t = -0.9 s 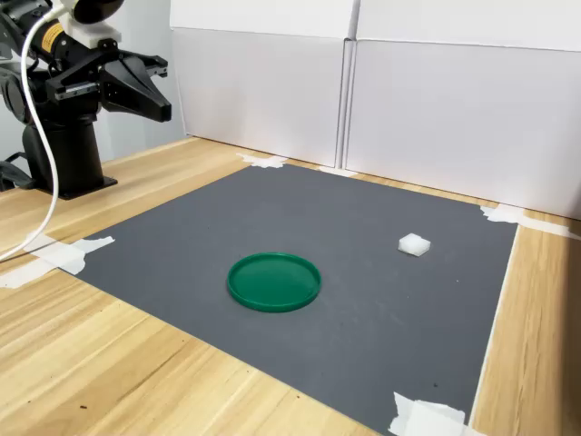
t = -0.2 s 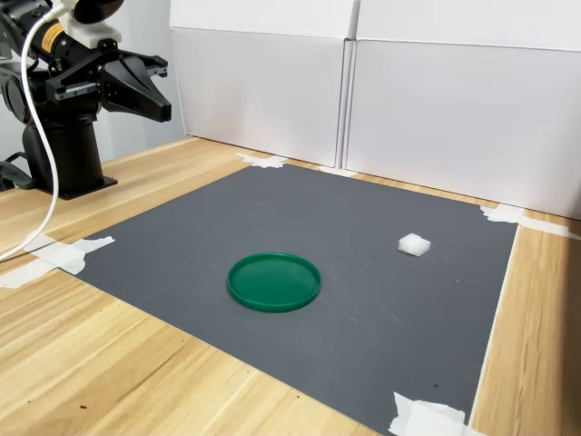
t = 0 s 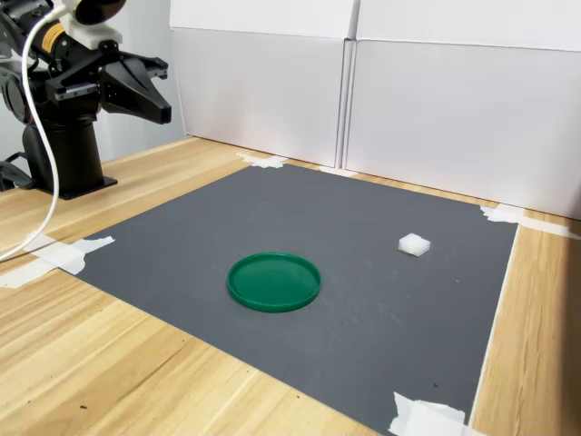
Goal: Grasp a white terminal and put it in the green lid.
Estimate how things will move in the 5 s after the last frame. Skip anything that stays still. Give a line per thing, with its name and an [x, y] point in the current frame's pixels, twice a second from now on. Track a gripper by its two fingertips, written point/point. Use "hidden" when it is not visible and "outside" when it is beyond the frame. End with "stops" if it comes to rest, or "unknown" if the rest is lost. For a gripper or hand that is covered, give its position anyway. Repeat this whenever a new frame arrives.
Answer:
black robot gripper: [163, 117]/[169, 114] [170, 124]/[176, 121] [188, 108]/[194, 104] [227, 101]/[234, 97] [313, 53]/[320, 49] [381, 33]/[389, 28] [423, 63]/[414, 60] [451, 95]/[410, 93] [454, 122]/[407, 117] [447, 171]/[406, 159] [441, 220]/[404, 201]

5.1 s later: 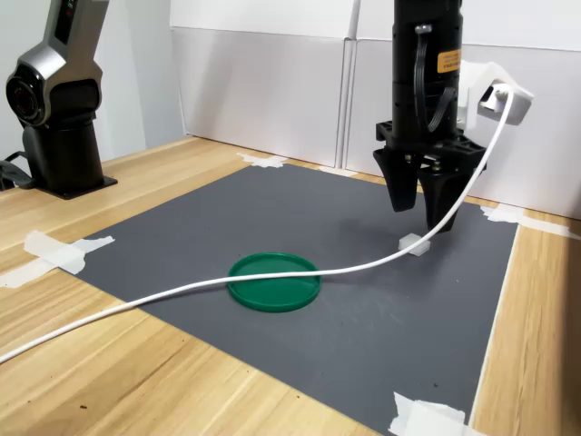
white terminal block: [414, 244] [414, 244] [413, 244] [388, 216] [357, 183] [328, 178] [301, 217] [275, 256] [261, 274] [254, 277] [253, 278]
black robot gripper: [439, 230]/[404, 209] [432, 252]/[397, 227] [424, 254]/[401, 237] [397, 226]/[379, 213] [366, 192]/[350, 181] [336, 186]/[323, 176] [308, 220]/[297, 209] [281, 255]/[272, 242] outside outside outside

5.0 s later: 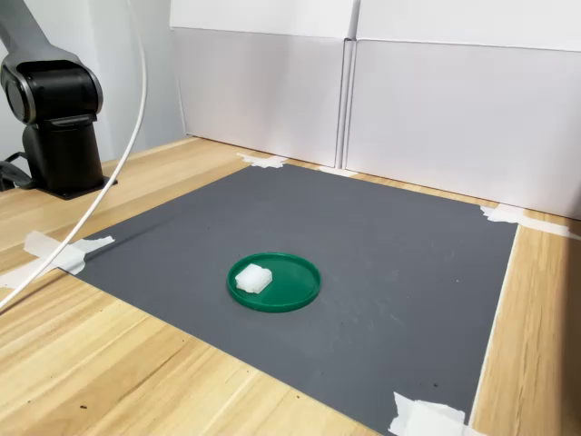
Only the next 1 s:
black robot gripper: outside [161, 40]/[166, 36] [154, 94]/[160, 91]

